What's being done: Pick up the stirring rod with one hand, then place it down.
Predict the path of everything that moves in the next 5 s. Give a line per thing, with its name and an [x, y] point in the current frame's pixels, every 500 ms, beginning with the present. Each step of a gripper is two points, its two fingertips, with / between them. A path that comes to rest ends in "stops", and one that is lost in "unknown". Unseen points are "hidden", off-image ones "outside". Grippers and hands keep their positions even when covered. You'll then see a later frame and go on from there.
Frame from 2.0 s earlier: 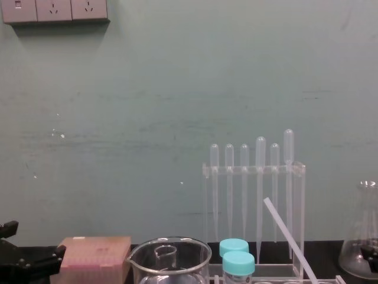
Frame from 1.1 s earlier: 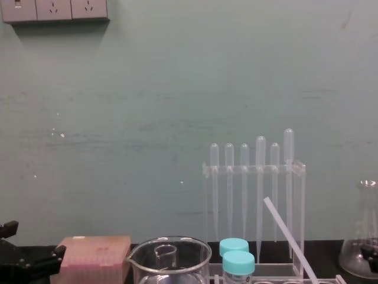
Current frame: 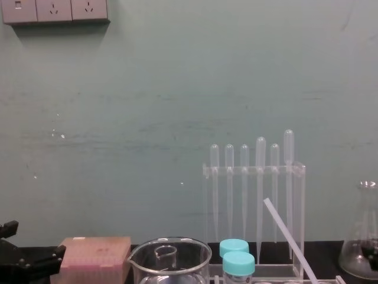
white stirring rod: [301, 259] [301, 259] [301, 259] [301, 259] [301, 259] [301, 259] [301, 258] [304, 247] [320, 193] [340, 155] [341, 159]
right black gripper: [363, 251]/[377, 228] [331, 161]/[376, 136] [268, 194]/[303, 173] [258, 244]/[291, 220] [259, 244]/[291, 223] [262, 241]/[286, 224] [271, 236]/[281, 228] [278, 219]/[283, 215] [298, 152]/[304, 149] [324, 112]/[331, 108] [325, 116]/[332, 112]

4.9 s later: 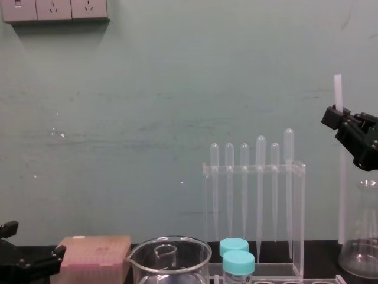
white stirring rod: [341, 159] [341, 158] [341, 158] [341, 158] [341, 157] [341, 157] [341, 157] [339, 163] [328, 192] [317, 221] [307, 245]
right black gripper: [325, 116]/[332, 112] [325, 115]/[331, 111] [325, 115]/[331, 110] [325, 114]/[331, 110] [325, 114]/[331, 110] [325, 114]/[331, 110] [325, 114]/[331, 110] [322, 121]/[329, 117] [309, 155]/[315, 151] [295, 189]/[301, 184] [284, 217]/[289, 212]

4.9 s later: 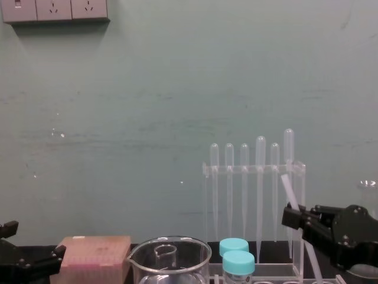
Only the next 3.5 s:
white stirring rod: [308, 244] [305, 250] [303, 256] [301, 260] stops
right black gripper: [285, 216]/[289, 211] [281, 223]/[289, 214] [278, 229]/[288, 216] [274, 235]/[288, 217] [270, 220]/[293, 193] [317, 172]/[351, 152] [356, 229]/[376, 207] [363, 243]/[377, 220]

